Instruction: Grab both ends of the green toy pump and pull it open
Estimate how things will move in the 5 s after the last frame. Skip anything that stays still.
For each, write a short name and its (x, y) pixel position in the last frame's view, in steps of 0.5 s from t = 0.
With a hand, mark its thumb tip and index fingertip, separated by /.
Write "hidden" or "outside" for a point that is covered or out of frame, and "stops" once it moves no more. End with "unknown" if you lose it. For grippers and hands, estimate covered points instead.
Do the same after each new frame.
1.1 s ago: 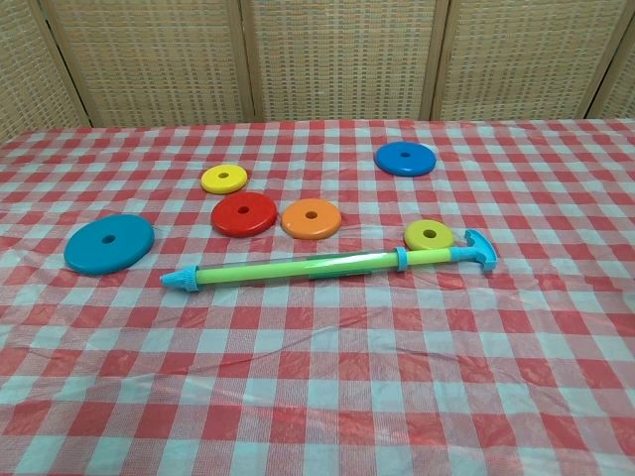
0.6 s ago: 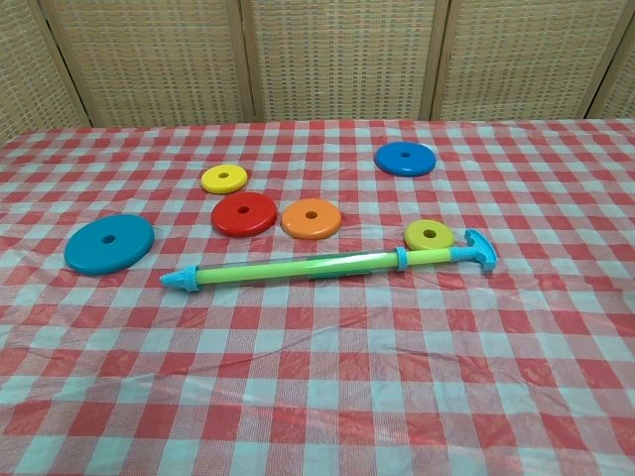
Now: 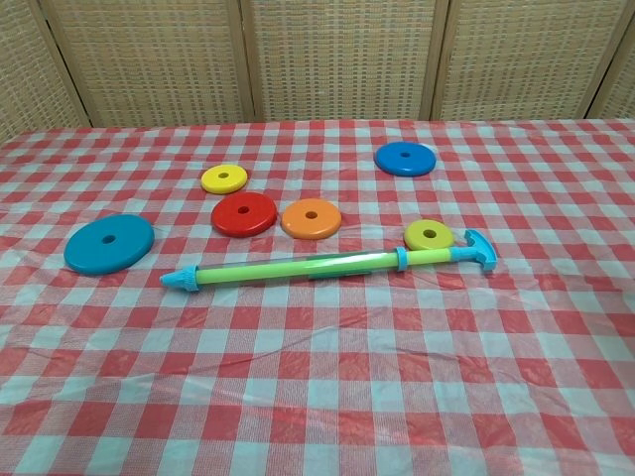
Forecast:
green and blue toy pump: (330, 265) (330, 265) (330, 265) (330, 265) (331, 265) (333, 263) (324, 229) (326, 188) (322, 188) (324, 176) (328, 180)
left robot hand: outside outside outside outside outside outside outside outside (77, 180)/(103, 140) (130, 184)/(151, 151) (151, 183)/(171, 152)
right robot hand: outside (555, 248)/(530, 190) (461, 266)/(448, 234) (456, 259)/(444, 233) (475, 264)/(457, 241) (469, 265)/(464, 245) (471, 229)/(470, 212) (473, 193)/(475, 175) (470, 193)/(472, 175) (473, 188)/(476, 170) (476, 192)/(479, 173)

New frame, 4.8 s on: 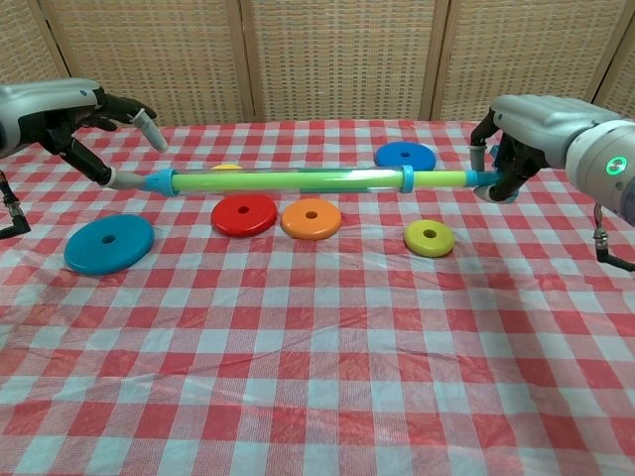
green and blue toy pump: (326, 179) (330, 180) (332, 181) (338, 181) (336, 181) (331, 182) (323, 188) (333, 205) (345, 239) (340, 262) (340, 262)
left robot hand: (144, 181)/(164, 149) (166, 187)/(185, 160) (175, 193)/(194, 165) (179, 196)/(194, 170) (168, 197)/(183, 175) (131, 202)/(145, 182) (78, 214)/(90, 194) (68, 226)/(86, 194) (60, 225)/(80, 159) (46, 213)/(60, 123) outside
right robot hand: (475, 190)/(478, 172) (476, 194)/(480, 176) (479, 196)/(482, 178) (488, 195)/(491, 177) (502, 190)/(506, 172) (530, 186)/(535, 167) (566, 184)/(572, 165) (583, 196)/(585, 170) (602, 223)/(590, 164) (614, 233)/(588, 140) outside

